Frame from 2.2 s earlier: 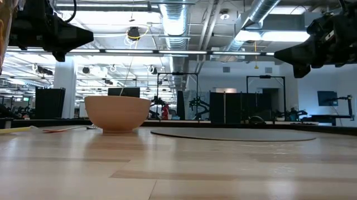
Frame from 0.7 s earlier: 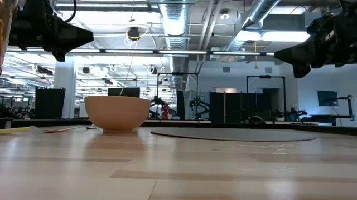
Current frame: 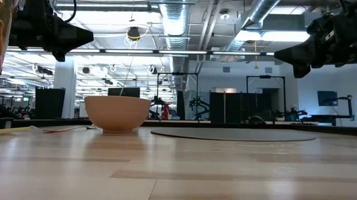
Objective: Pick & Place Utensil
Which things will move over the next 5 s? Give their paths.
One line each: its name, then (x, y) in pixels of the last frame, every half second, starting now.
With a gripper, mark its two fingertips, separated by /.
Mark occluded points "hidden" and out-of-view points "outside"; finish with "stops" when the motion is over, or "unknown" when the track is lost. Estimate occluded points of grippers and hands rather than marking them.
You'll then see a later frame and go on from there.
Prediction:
peach bowl: (118, 114) (118, 114) (118, 114) (118, 114) (118, 114) (118, 114) (118, 114) (118, 114) (120, 113) (125, 111) (130, 108)
robot's left gripper: (93, 38)/(92, 35) (93, 37)/(92, 34) (92, 33)/(91, 30) (92, 23)/(91, 18) (108, 7)/(107, 2) (112, 6)/(112, 3) (133, 30)/(134, 25) (143, 77)/(144, 72) (140, 92)/(140, 88) (126, 105)/(127, 103) (130, 99)/(130, 99)
robot's right gripper: (274, 56)/(274, 56) (274, 56)/(274, 56) (274, 56)/(274, 56) (275, 37)/(275, 37) (281, 2)/(281, 2) (236, 27)/(234, 31) (231, 37)/(229, 43) (237, 38)/(235, 44) stops

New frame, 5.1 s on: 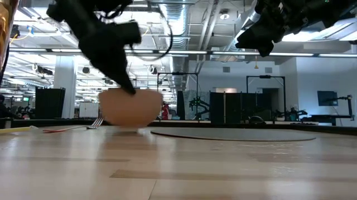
peach bowl: (131, 108) (170, 100) (210, 93) (222, 103) (224, 113) (222, 116) stops
robot's left gripper: (136, 91)/(136, 91) (179, 34)/(179, 33) (222, 65)/(222, 65) (224, 96)/(224, 96) (227, 94)/(228, 93) (229, 79)/(231, 76) (166, 39)/(167, 34) (106, 72)/(110, 70) (72, 114)/(78, 113) (71, 125)/(77, 124) (72, 130)/(75, 130)
robot's right gripper: (237, 40)/(236, 45) (240, 39)/(239, 44) (261, 57)/(261, 61) (261, 60)/(261, 63) (261, 59)/(261, 63) (261, 59)/(261, 63) (257, 56)/(257, 59) stops

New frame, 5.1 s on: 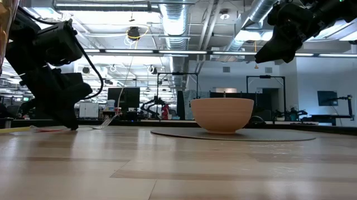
red-handled fork: (76, 127) (100, 101) (143, 54) (177, 50) (191, 75) (190, 72) (189, 70) (188, 76) (189, 88) (195, 102) (197, 102)
robot's left gripper: (74, 130)/(74, 130) (105, 99)/(105, 99) (140, 50)/(140, 50) (187, 51)/(187, 51) (190, 75)/(190, 75) (183, 82)/(183, 82) (184, 88)/(184, 88) (186, 76)/(186, 76) (185, 87)/(186, 86) (193, 85)/(196, 79) (194, 44)/(194, 39)

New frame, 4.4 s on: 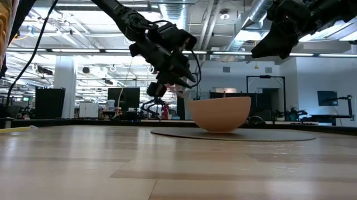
green-handled spoon: hidden hidden hidden hidden hidden hidden hidden hidden hidden (290, 57) (254, 75)
robot's left gripper: (190, 88)/(193, 83) (194, 58)/(195, 53) (159, 15)/(158, 10) (119, 25)/(118, 21) (116, 28)/(114, 24) (116, 27)/(114, 23) (118, 26)/(117, 22) stops
robot's right gripper: (252, 53)/(252, 56) (252, 53)/(252, 56) (254, 53)/(253, 57) (258, 30)/(257, 36) (339, 64)/(341, 71) outside outside outside outside (289, 59)/(289, 59) (254, 73)/(254, 74)

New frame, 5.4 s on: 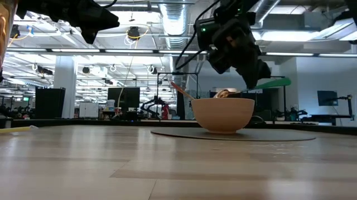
green-handled spoon: (252, 89) (245, 87) (245, 92) (244, 98) (239, 104) stops
robot's left gripper: (119, 24)/(118, 20) (119, 24)/(118, 20) (119, 24)/(118, 20) (119, 24)/(118, 20) (119, 25)/(118, 20) (119, 25)/(117, 21) (120, 29)/(119, 25) (120, 16)/(119, 11) (124, 4)/outside outside outside
robot's right gripper: (253, 87)/(253, 87) (245, 85)/(245, 85) (242, 85)/(242, 85) (241, 93)/(241, 93) (237, 91)/(239, 94) (236, 83)/(239, 87) (234, 32)/(234, 35) (240, 25)/(238, 29) (239, 30)/(237, 33) stops

